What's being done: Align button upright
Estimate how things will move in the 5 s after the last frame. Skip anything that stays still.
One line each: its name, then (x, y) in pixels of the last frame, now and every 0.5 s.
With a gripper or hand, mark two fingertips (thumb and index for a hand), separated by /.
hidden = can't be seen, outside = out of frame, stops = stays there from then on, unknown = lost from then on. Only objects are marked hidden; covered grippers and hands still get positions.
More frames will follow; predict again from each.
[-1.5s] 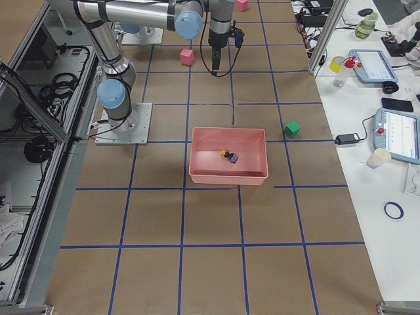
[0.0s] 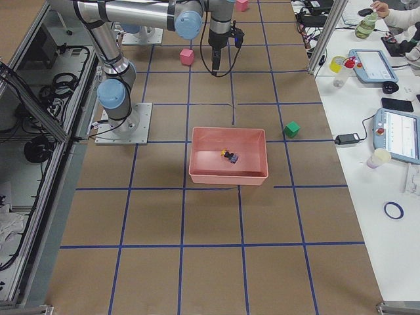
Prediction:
hand on the left: outside outside (18, 159)/(11, 151) (18, 159)/(11, 151) outside (80, 73)/(84, 79) outside outside outside outside (68, 52)/(66, 59)
robot's right gripper: (214, 62)/(214, 75) (214, 62)/(214, 75) (220, 66)/(221, 78) (227, 90)/(228, 104) (227, 123)/(226, 141) (231, 138)/(229, 156) (232, 143)/(230, 160) (233, 144)/(230, 161) (232, 144)/(229, 161) (230, 146)/(227, 160) (231, 149)/(229, 156)

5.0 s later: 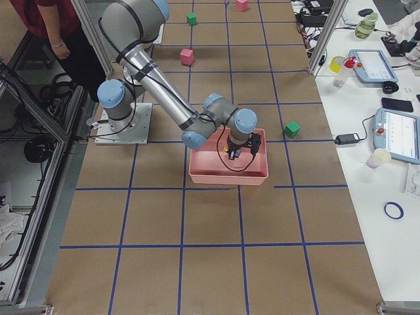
yellow-capped push button: (232, 152) (237, 139) (243, 126) (245, 101) (246, 76) (244, 71) (242, 66) stops
hand on the left: (68, 52)/(66, 59) (77, 53)/(74, 60) (86, 54)/(83, 61) outside outside outside outside outside (5, 15)/(1, 16) outside outside
robot's left gripper: outside outside outside outside outside outside outside outside outside (226, 10)/(225, 18) (224, 30)/(225, 39)
robot's right gripper: (231, 149)/(229, 156) (231, 142)/(230, 150) (240, 126)/(239, 134) (244, 95)/(244, 102) (244, 74)/(244, 80) (241, 66)/(241, 72) (241, 66)/(242, 71) (240, 64)/(242, 70) (241, 56)/(245, 68) (244, 55)/(247, 67) (238, 47)/(240, 60)

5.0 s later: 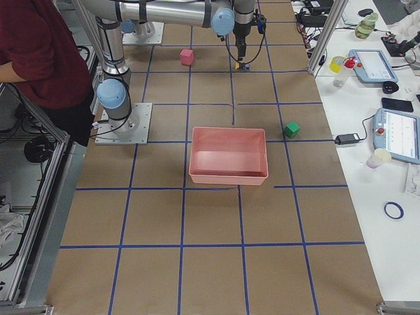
yellow-capped push button: (242, 66) (242, 66) (242, 66) (242, 66) (242, 66) (242, 66) (242, 57) (243, 45) (243, 32) (238, 42) (233, 54)
hand on the left: outside outside (87, 108)/(87, 119) (86, 109)/(86, 119) (85, 109)/(85, 120) (86, 107)/(87, 118) (88, 109)/(88, 119) (90, 112)/(90, 122) (92, 116)/(91, 125) (88, 125)/(86, 134) (83, 135)/(81, 143)
robot's left gripper: (224, 30)/(225, 39) (229, 45)/(229, 54) (234, 54)/(234, 64) (237, 60)/(237, 69) (238, 62)/(238, 71) (239, 63)/(238, 70) (242, 62)/(241, 66) (240, 57)/(240, 61) (228, 60)/(230, 63) stops
robot's right gripper: (238, 47)/(240, 60) (229, 45)/(230, 58) (228, 46)/(229, 59) stops

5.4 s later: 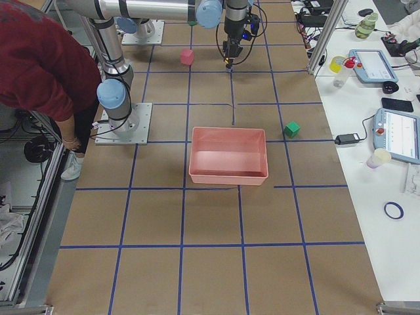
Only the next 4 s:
hand on the left: (79, 143)/(76, 150) outside outside outside outside outside (51, 105)/(47, 112) (52, 102)/(49, 109) (53, 101)/(50, 108)
robot's left gripper: (226, 61)/(231, 63) (225, 58)/(234, 62) (228, 41)/(237, 46) (223, 9)/(225, 16) outside outside outside stops

